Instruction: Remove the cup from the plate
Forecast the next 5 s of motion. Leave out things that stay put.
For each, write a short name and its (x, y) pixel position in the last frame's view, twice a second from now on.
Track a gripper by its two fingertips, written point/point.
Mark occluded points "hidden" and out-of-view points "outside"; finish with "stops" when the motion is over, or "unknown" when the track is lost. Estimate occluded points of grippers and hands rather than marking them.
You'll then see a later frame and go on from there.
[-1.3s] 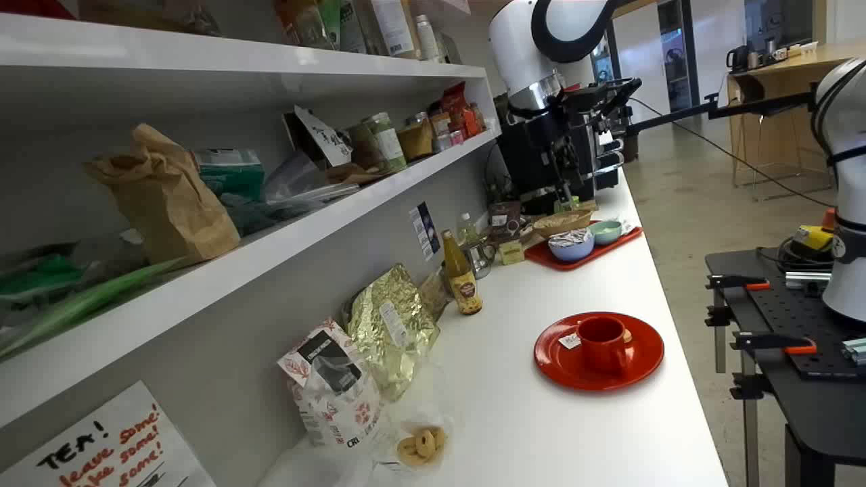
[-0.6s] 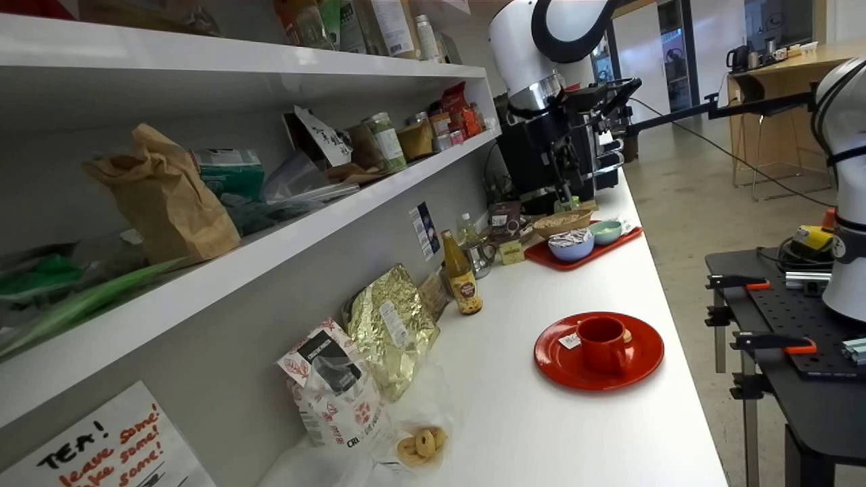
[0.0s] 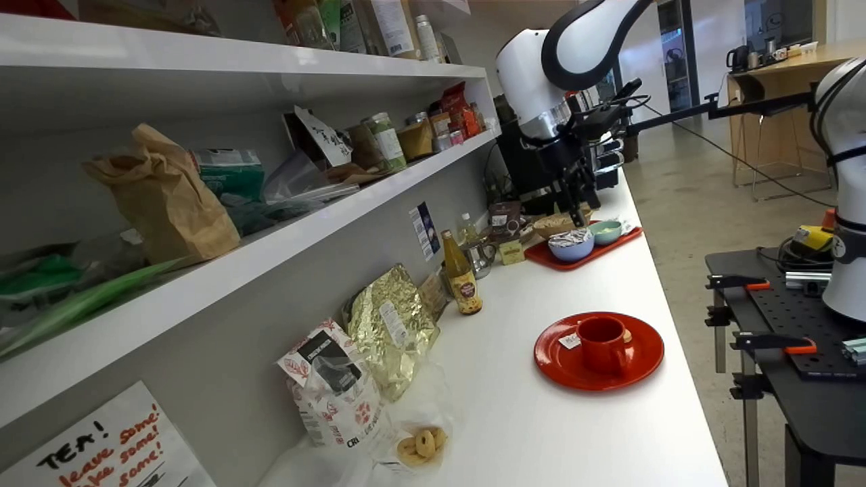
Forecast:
red cup: (604, 344) (604, 344) (604, 344) (604, 344) (604, 344) (604, 344) (609, 344) (603, 341) (580, 340) (566, 355) (556, 375)
gripper: (595, 208)/(582, 228) (599, 238)/(578, 260) (612, 266)/(585, 290) (623, 285)/(595, 310) (629, 301)/(601, 326) (633, 312)/(611, 332) (627, 323)/(622, 327) (613, 320)/(610, 322) (590, 319)/(587, 321) (575, 326)/(572, 328) (568, 352)/(565, 354)

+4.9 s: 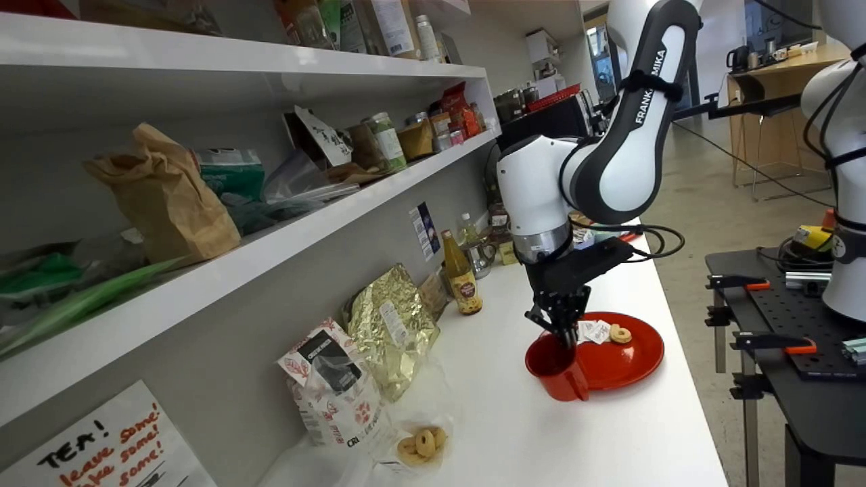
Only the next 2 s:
red cup: (556, 367) (557, 397) (576, 430) (580, 439) (582, 444)
gripper: (569, 345)/(566, 346) (571, 373)/(568, 374) (589, 403)/(586, 404) (597, 411)/(590, 416) (603, 411)/(588, 420)

